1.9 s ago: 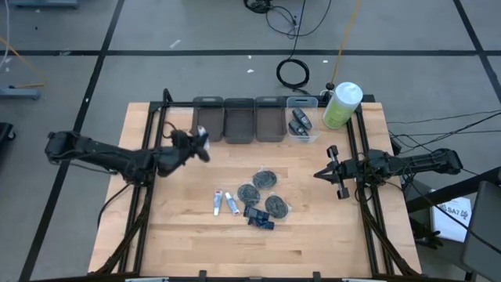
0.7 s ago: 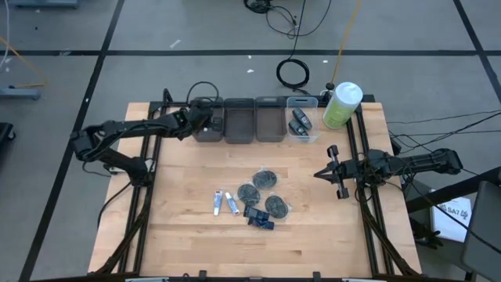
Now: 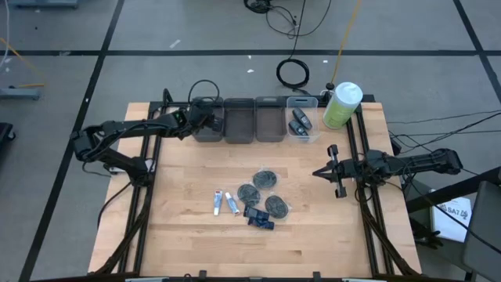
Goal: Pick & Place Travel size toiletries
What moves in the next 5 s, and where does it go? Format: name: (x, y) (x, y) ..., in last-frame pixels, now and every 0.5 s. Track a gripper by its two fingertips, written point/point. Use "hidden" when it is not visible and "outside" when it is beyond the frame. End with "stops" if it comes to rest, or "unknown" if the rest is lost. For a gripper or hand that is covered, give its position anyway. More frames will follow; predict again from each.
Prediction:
small blue and white toothpaste tube: (218, 202) (218, 202) (218, 202) (218, 202) (214, 201) (207, 198) (205, 197) (205, 197) (204, 197) (204, 197) (214, 195)
robot's left gripper: (206, 112)/(213, 115) (220, 132)/(226, 137) (220, 178)/(224, 184) (215, 197)/(222, 201) (209, 200)/(217, 203) (192, 192)/(201, 196) (193, 192)/(201, 196) (198, 192)/(200, 193) stops

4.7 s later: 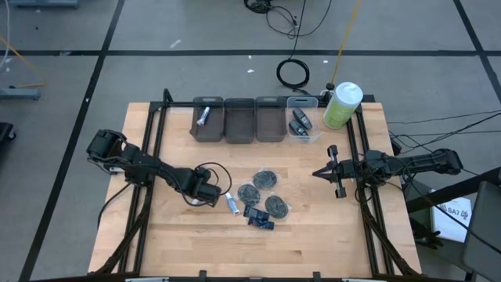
small blue and white toothpaste tube: (204, 197) (221, 193) (238, 190) (228, 166) (212, 136) (199, 112) hidden hidden hidden (212, 117) (212, 117)
robot's left gripper: (201, 192)/(202, 192) (210, 191)/(210, 191) (240, 191)/(240, 191) (249, 186)/(249, 187) (229, 153)/(230, 153) (203, 112)/(203, 113) (207, 112)/(207, 112) (206, 112)/(210, 113) (223, 124)/(228, 128) (235, 177)/(235, 186) (240, 200)/(238, 209)

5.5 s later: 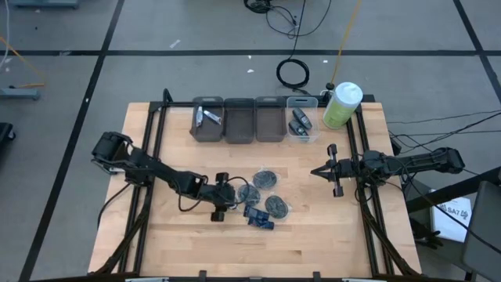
small blue and white toothpaste tube: (230, 201) (217, 194) (213, 195) (214, 195) (215, 194) (215, 193) (216, 172) (213, 153) (208, 134) (203, 116) (203, 113)
robot's left gripper: (232, 196)/(231, 205) (213, 184)/(218, 191) (214, 187)/(215, 195) (215, 189)/(217, 198) (212, 190)/(214, 198) (213, 193)/(214, 197) (222, 182)/(223, 183) (211, 144)/(211, 145) (201, 120)/(202, 120) (199, 110)/(200, 110) (205, 116)/(206, 117)

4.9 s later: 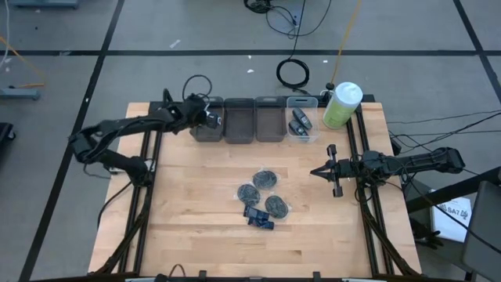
small blue and white toothpaste tube: (203, 110) (205, 125) stops
robot's left gripper: (205, 114)/(206, 114) (207, 120)/(209, 121) (207, 121)/(214, 123) (213, 122)/(220, 128) (212, 146)/(214, 154) (207, 170)/(206, 180) (200, 174)/(200, 184) stops
robot's right gripper: (310, 173)/(310, 172) (310, 173)/(310, 172) (310, 173)/(310, 173) (310, 173)/(310, 173) (310, 174)/(310, 173) (309, 174)/(309, 173) (306, 175)/(306, 171) (283, 181)/(283, 169) (267, 192)/(266, 178) (269, 188)/(268, 177) (268, 184)/(268, 182)

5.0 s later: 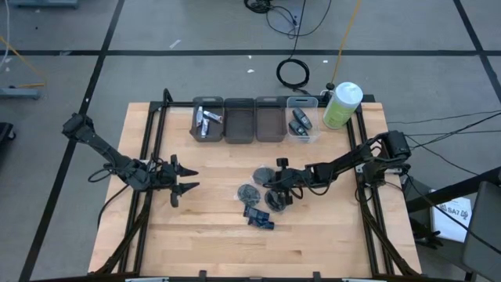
dark round item in clear wrapper: (265, 176) (264, 183) (264, 189) (269, 188) (272, 187) (272, 187) (272, 187) (268, 182) (250, 163) (238, 135) (234, 119)
robot's left gripper: (200, 174)/(200, 183) (200, 172)/(201, 181) (211, 176)/(211, 187) (239, 171)/(241, 182) (253, 176)/(254, 187) (268, 182)/(268, 193) (275, 181)/(275, 192) (271, 182)/(272, 183) (251, 163)/(251, 163) (237, 134)/(237, 135) (233, 118)/(234, 118)
robot's right gripper: (268, 184)/(268, 182) (266, 187)/(266, 187) (273, 187)/(273, 187) (280, 184)/(280, 184) (283, 185)/(283, 185) (283, 185)/(283, 185) (283, 185)/(283, 185) (283, 184)/(282, 182) (289, 186)/(287, 181) (294, 186)/(293, 181) (293, 182)/(292, 177)

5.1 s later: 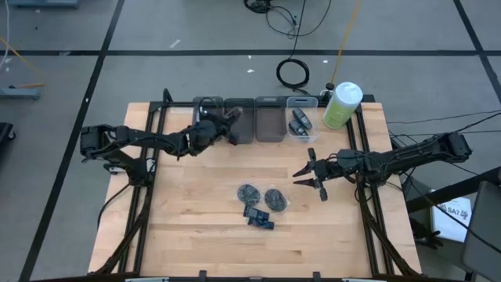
robot's left gripper: (234, 117)/(234, 117) (231, 112)/(237, 115) (230, 113)/(240, 118) (248, 141)/(251, 150) (252, 181)/(253, 195) (257, 194)/(256, 207) (254, 193)/(254, 206) (255, 191)/(255, 199) (255, 194)/(255, 196) (257, 195)/(257, 195) (258, 193)/(258, 193)

